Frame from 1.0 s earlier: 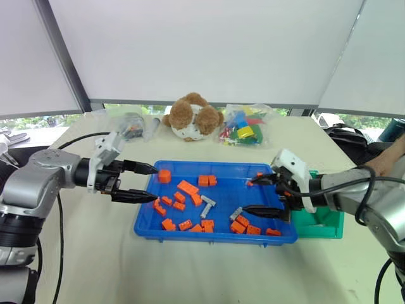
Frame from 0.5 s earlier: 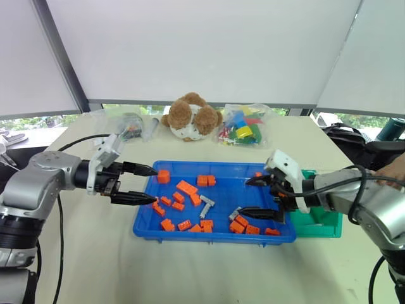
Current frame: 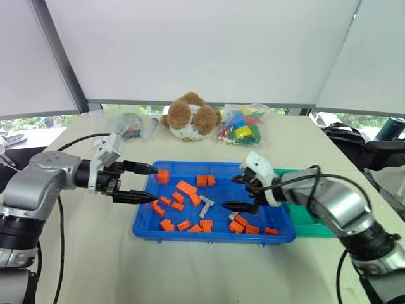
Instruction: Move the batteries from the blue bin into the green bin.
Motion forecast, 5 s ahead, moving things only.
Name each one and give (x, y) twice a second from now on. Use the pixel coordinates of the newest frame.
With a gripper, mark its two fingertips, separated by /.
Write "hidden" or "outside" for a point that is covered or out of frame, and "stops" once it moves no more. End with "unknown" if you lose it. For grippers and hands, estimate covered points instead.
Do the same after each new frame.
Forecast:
gray battery: (207, 201) (208, 201) (208, 200) (215, 186) (311, 175) (313, 215) hidden (315, 215) (315, 215) stops
gray battery: (204, 211) (205, 211) (202, 210) (204, 209) (202, 209) (203, 209) (203, 209) (202, 209) (202, 209) (204, 208) (285, 170)
left gripper: (158, 171)/(158, 198) (159, 169)/(159, 196) (159, 169)/(159, 198) (160, 168)/(162, 196) (167, 170)/(168, 198) (166, 171)/(167, 199) (163, 173)/(164, 200) stops
right gripper: (230, 181)/(221, 204) (218, 188)/(212, 209) (213, 190)/(208, 203) (218, 183)/(216, 189) (315, 175)/(312, 181) (291, 186)/(278, 205) (219, 189)/(208, 211) (208, 192)/(197, 217) (204, 197)/(196, 220) (204, 200)/(199, 214) (290, 166)/(285, 170)

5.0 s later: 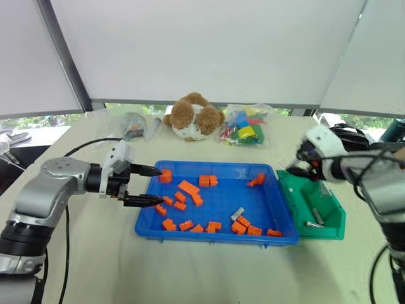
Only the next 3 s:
gray battery: (285, 170) (299, 204) hidden hidden hidden hidden (302, 206)
gray battery: (237, 214) (235, 213) (235, 213) (235, 213) (235, 213) (248, 196) (266, 170)
right gripper: (290, 166)/(285, 170) (309, 178)/(293, 199) (274, 180)/(260, 203) (235, 191)/(225, 219) (233, 199)/(226, 220) (248, 191)/(239, 203) (269, 166)/(257, 175)

